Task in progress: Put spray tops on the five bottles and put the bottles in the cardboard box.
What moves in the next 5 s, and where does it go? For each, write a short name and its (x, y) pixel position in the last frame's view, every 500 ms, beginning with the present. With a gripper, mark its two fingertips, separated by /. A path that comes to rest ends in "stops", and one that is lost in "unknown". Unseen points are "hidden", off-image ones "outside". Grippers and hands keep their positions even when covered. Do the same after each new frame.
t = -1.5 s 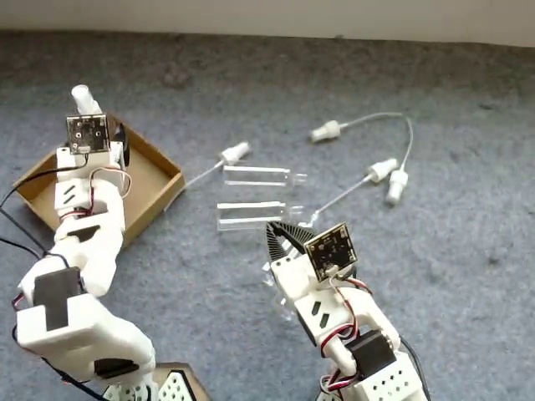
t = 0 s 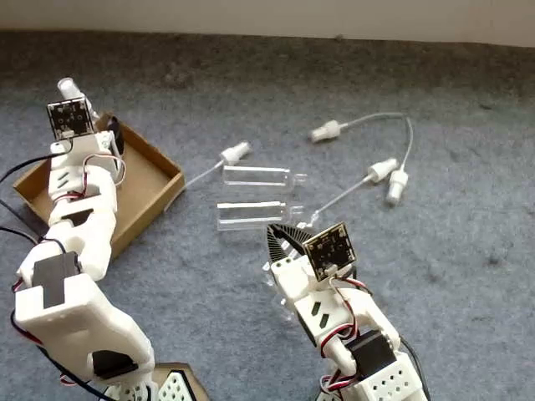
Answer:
left gripper: (79, 124)/(114, 117) (80, 124)/(115, 118) (81, 124)/(116, 119) (83, 127)/(125, 129) (84, 128)/(127, 130) (81, 130)/(124, 131) (77, 134)/(122, 131) (81, 165)/(130, 166) (84, 194)/(120, 195) (128, 207)/(156, 216) (174, 218)/(198, 233)
right gripper: (268, 226)/(273, 224) (268, 226)/(273, 224) (268, 226)/(273, 224) (268, 226)/(273, 224) (268, 226)/(273, 224) (268, 226)/(273, 224) (268, 226)/(273, 224) (299, 211)/(304, 211) (320, 212)/(325, 211) (347, 226)/(352, 224) (377, 234)/(381, 233)

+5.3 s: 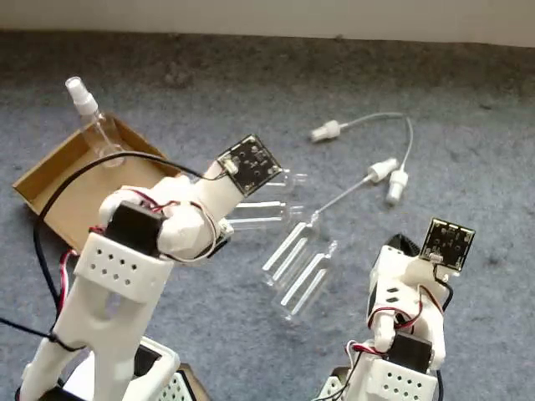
clear plastic bottle: (289, 253) (289, 253) (290, 253) (291, 253) (289, 250) (296, 229) (298, 203) (273, 214) (230, 216) (208, 210) (206, 211)
left gripper: (203, 222)/(227, 240) (228, 227)/(250, 251) (249, 231)/(274, 254) (271, 236)/(298, 258) (278, 237)/(302, 259) (285, 217)/(309, 239) (288, 191)/(316, 216) (262, 199)/(297, 226) (214, 206)/(255, 228) (188, 200)/(236, 215) (185, 197)/(236, 210)
right gripper: (397, 235)/(401, 234) (400, 226)/(405, 225) (400, 226)/(405, 225) (400, 226)/(405, 225) (400, 226)/(405, 225) (400, 226)/(405, 225) (400, 226)/(405, 225) (397, 225)/(402, 224) (388, 222)/(393, 222) (388, 220)/(395, 220) (399, 205)/(412, 208)

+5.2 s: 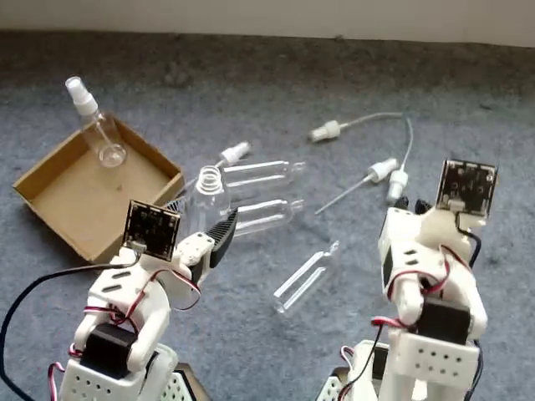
clear plastic bottle: (206, 212) (211, 218) (210, 218) (209, 217) (208, 217) (208, 217) (214, 221) (216, 223) (216, 223) (229, 225) (239, 219)
white spray top with tube: (366, 180) (366, 180) (366, 180) (366, 180) (366, 180) (362, 171) (365, 178) (364, 174) (362, 167) (368, 155) (378, 118)
left gripper: (186, 196)/(237, 209) (189, 201)/(242, 215) (188, 201)/(240, 213) (187, 200)/(238, 211) (186, 200)/(237, 209) (186, 200)/(237, 209) (194, 204)/(242, 216) (196, 206)/(244, 218) (196, 206)/(244, 218) (207, 210)/(257, 224) (217, 205)/(267, 221)
right gripper: (404, 196)/(420, 200) (401, 180)/(420, 189) (394, 174)/(411, 185) (386, 168)/(402, 181) (379, 163)/(392, 177) (377, 155)/(386, 165) (379, 146)/(393, 158) (377, 145)/(391, 157) (375, 146)/(386, 157) (381, 128)/(392, 139) (389, 85)/(406, 95)

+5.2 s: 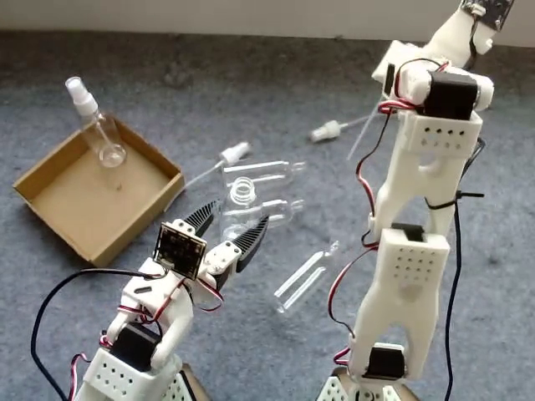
clear plastic bottle: (240, 214) (241, 206) (279, 243) (310, 274) (311, 282) (311, 287) (310, 287) (311, 287) (309, 284) (296, 269) (272, 238)
white spray top with tube: (381, 99) (373, 89) (388, 129) (397, 167) (381, 189) (360, 217) (337, 248) (329, 262) (328, 264) (314, 250) (283, 216)
left gripper: (218, 200)/(268, 216) (222, 190)/(273, 206) (265, 219)/(310, 248) (300, 245)/(341, 284) (305, 255)/(342, 296) (308, 261)/(344, 304) (308, 261)/(343, 304) (308, 262)/(343, 305) (307, 260)/(342, 303) (292, 245)/(329, 283) (260, 217)/(303, 244)
right gripper: (392, 63)/(412, 74) (378, 52)/(403, 62) (386, 93)/(416, 105) (390, 132)/(424, 143) (373, 160)/(407, 165) (350, 194)/(384, 194) (327, 231)/(359, 227) (320, 251)/(351, 246) (324, 259)/(356, 252) (331, 266)/(366, 254) (335, 267)/(369, 254)

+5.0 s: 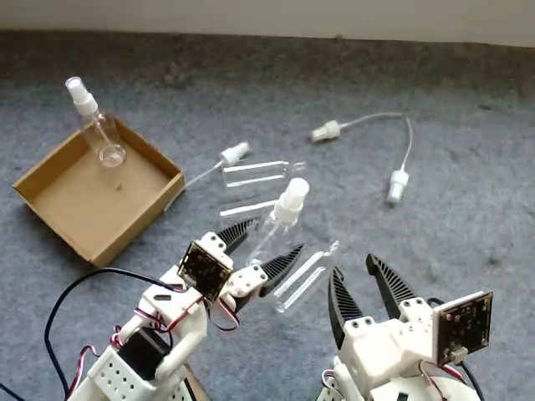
clear plastic bottle: (272, 238) (250, 211) (229, 183) (224, 178) (248, 193) (254, 198) (238, 192) (198, 175) (127, 157) (90, 141) (74, 154)
white spray top with tube: (283, 216) (251, 193) (220, 169) (212, 165) (242, 177) (242, 196) (222, 200) (184, 182) (112, 167) (81, 136) (63, 140)
left gripper: (260, 217)/(303, 244) (230, 192)/(284, 212) (201, 166)/(265, 179) (192, 163)/(261, 173) (224, 172)/(286, 192) (235, 174)/(292, 198) (220, 171)/(276, 190) (173, 161)/(236, 167) (92, 156)/(160, 146) (60, 139)/(121, 126) (51, 150)/(97, 139)
right gripper: (335, 267)/(369, 254) (309, 244)/(330, 236) (284, 221)/(291, 217) (235, 229)/(240, 225) (220, 233)/(225, 229) (246, 218)/(251, 215) (263, 211)/(268, 209) (255, 224)/(260, 221) (253, 226)/(258, 224) stops

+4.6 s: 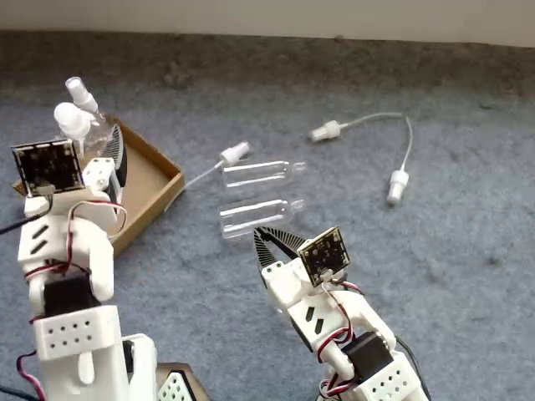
clear plastic bottle: (88, 140) (71, 158) (59, 164) (58, 160) (59, 162) (59, 163) (60, 163) (63, 167) stops
white spray top with tube: (79, 129) (59, 142) (46, 145) (45, 140) (45, 142) (45, 143) (47, 143) (50, 146) stops
left gripper: (61, 135)/(117, 124) (48, 153)/(92, 142) (39, 160)/(76, 149) (38, 155)/(74, 145) (38, 158)/(74, 148) (38, 158)/(74, 149) (39, 158)/(77, 148) (42, 161)/(94, 154) (44, 163)/(109, 160) (44, 170)/(114, 169) (49, 189)/(122, 190)

